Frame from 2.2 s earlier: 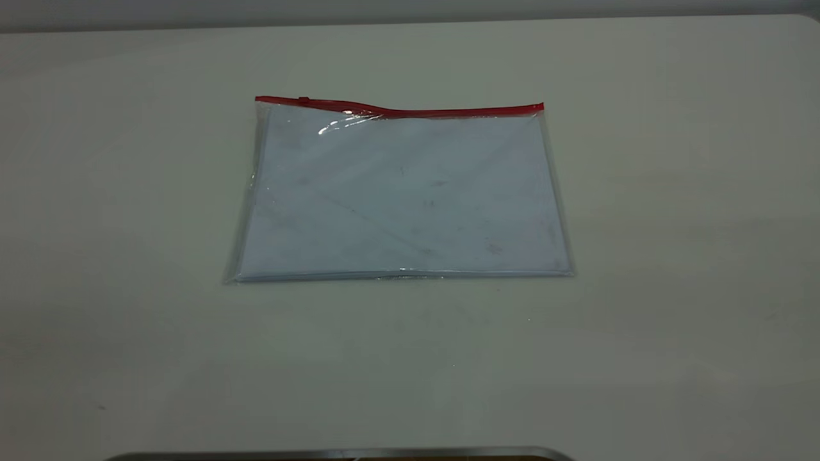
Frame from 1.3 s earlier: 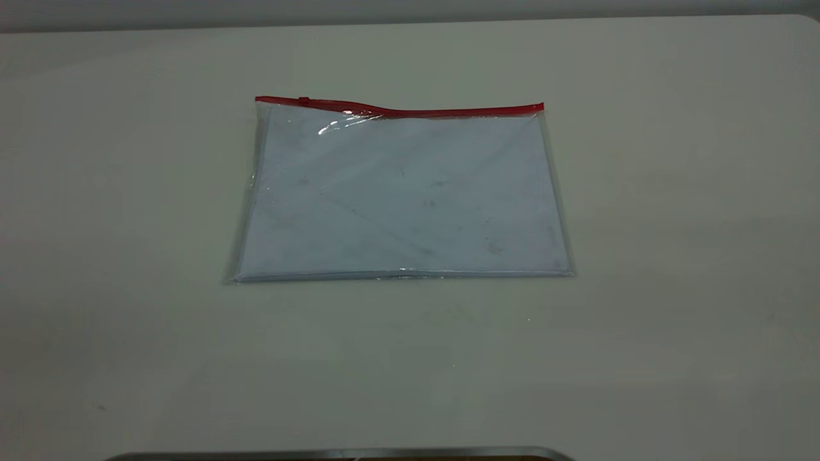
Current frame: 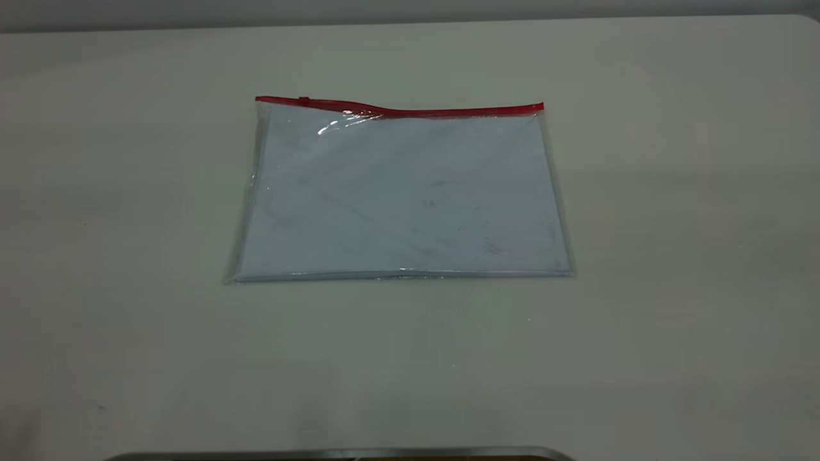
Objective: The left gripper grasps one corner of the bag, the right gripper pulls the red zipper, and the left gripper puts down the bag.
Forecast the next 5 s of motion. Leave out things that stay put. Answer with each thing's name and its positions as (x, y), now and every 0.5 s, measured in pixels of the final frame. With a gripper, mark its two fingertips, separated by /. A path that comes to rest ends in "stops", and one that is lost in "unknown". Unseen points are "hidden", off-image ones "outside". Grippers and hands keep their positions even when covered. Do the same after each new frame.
clear plastic bag with red zipper: (401, 193) (401, 193) (401, 193) (401, 193) (401, 193) (401, 193) (405, 180) (423, 187) (451, 218) (468, 228) (476, 217)
robot's left gripper: outside outside (144, 72)/(193, 66) (208, 119)/(248, 113) (248, 133)/(283, 126) (261, 154)/(295, 143) (297, 144)/(300, 144) (323, 81)/(323, 83) (388, 106)/(387, 110) (392, 104)/(390, 107) (406, 81)/(405, 84)
robot's right gripper: outside outside outside outside outside outside outside (768, 22)/outside (546, 58)/(581, 36) (474, 59)/(504, 40) (451, 37)/(478, 25)

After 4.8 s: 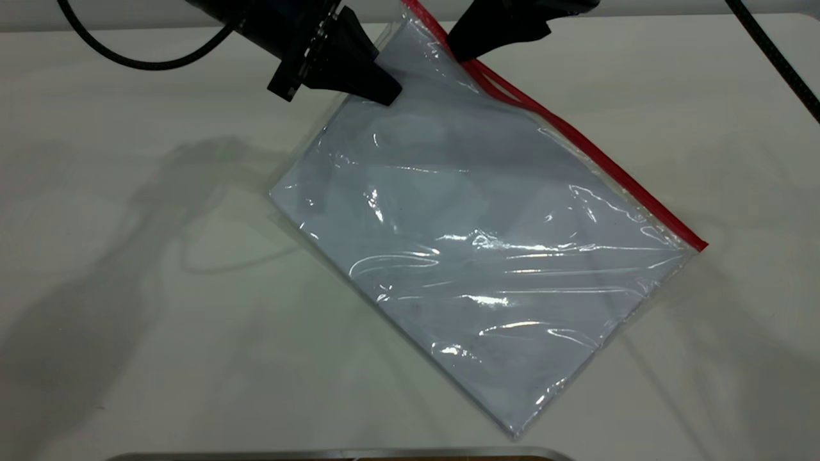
clear plastic bag with red zipper: (473, 224) (479, 210) (479, 210) (479, 210) (477, 210) (474, 209) (471, 207) (464, 206) (457, 206) (452, 205) (455, 213)
robot's left gripper: (400, 91)/(399, 95) (408, 77)/(408, 80) (409, 76)/(408, 79) (409, 76)/(408, 79) (411, 77)/(410, 80) (413, 77)/(412, 80) (418, 72)/(417, 75) (420, 73)/(420, 76) (411, 70)/(411, 73) (402, 83)/(402, 86) (406, 83)/(405, 86)
robot's right gripper: (454, 44)/(485, 28) (450, 26)/(471, 17) (451, 35)/(471, 27) (456, 33)/(464, 30) (467, 40)/(470, 38) (480, 53)/(483, 51) (496, 62)/(500, 60) (506, 75)/(511, 72) (524, 76)/(531, 71) (500, 89)/(526, 75) (471, 61)/(495, 47)

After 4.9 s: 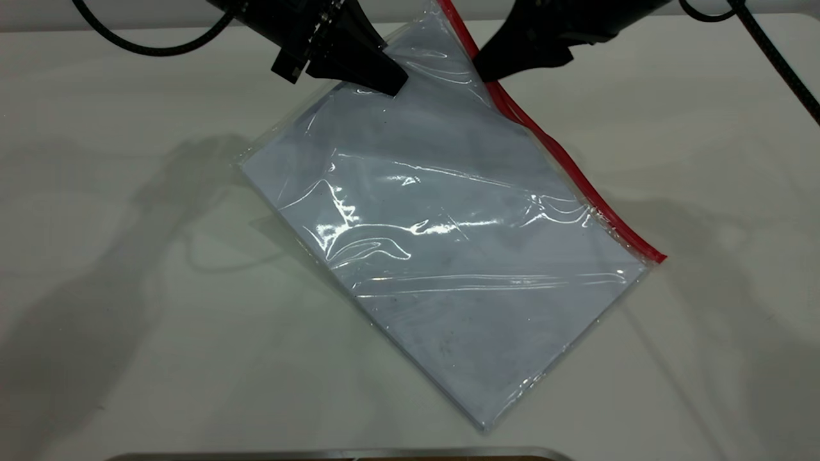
clear plastic bag with red zipper: (452, 213) (461, 214) (465, 218) (468, 220) (470, 220) (463, 223) (461, 223) (459, 211) (457, 202) stops
robot's left gripper: (405, 84)/(404, 86) (412, 79)/(411, 81) (419, 82)/(417, 85) (432, 61)/(427, 76) (445, 65)/(441, 78) (442, 73)/(441, 75) (440, 74)/(439, 77) (430, 68)/(429, 71) (432, 52)/(432, 55) stops
robot's right gripper: (479, 67)/(504, 52) (465, 47)/(476, 41) (473, 47)/(473, 47) (473, 49)/(473, 49) (471, 49)/(471, 49) (468, 49)/(473, 46) (467, 58)/(490, 43) (478, 64)/(498, 50) (481, 64)/(501, 50) (481, 59)/(488, 54) (481, 54)/(484, 51)

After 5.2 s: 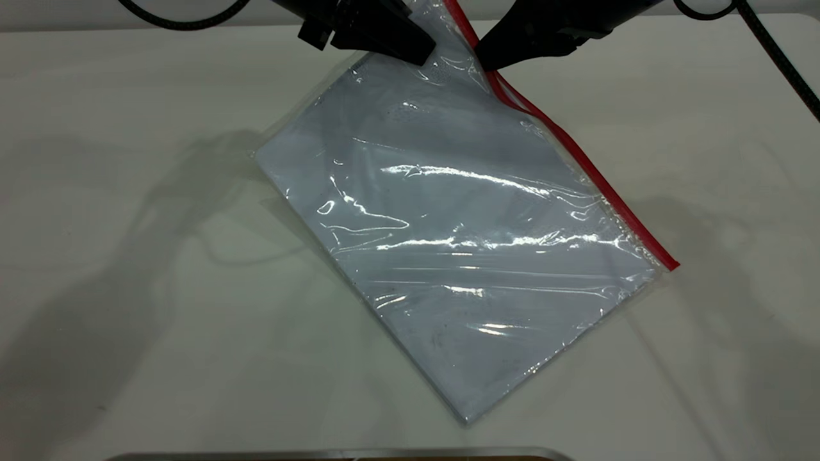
clear plastic bag with red zipper: (457, 202) (459, 202) (458, 198) (453, 192) (447, 192) (443, 204) (435, 227) (432, 236) stops
robot's left gripper: (433, 52)/(432, 54) (434, 52)/(433, 54) (429, 52)/(428, 54) (403, 38)/(403, 40) (384, 47)/(384, 49) (378, 55)/(378, 58) (344, 16)/(355, 35) outside outside outside outside
robot's right gripper: (484, 55)/(486, 54) (511, 83)/(512, 82) (543, 126)/(545, 125) (591, 156)/(593, 155) (648, 199)/(650, 198) (660, 209)/(667, 206) (628, 119)/(661, 109) outside outside outside outside

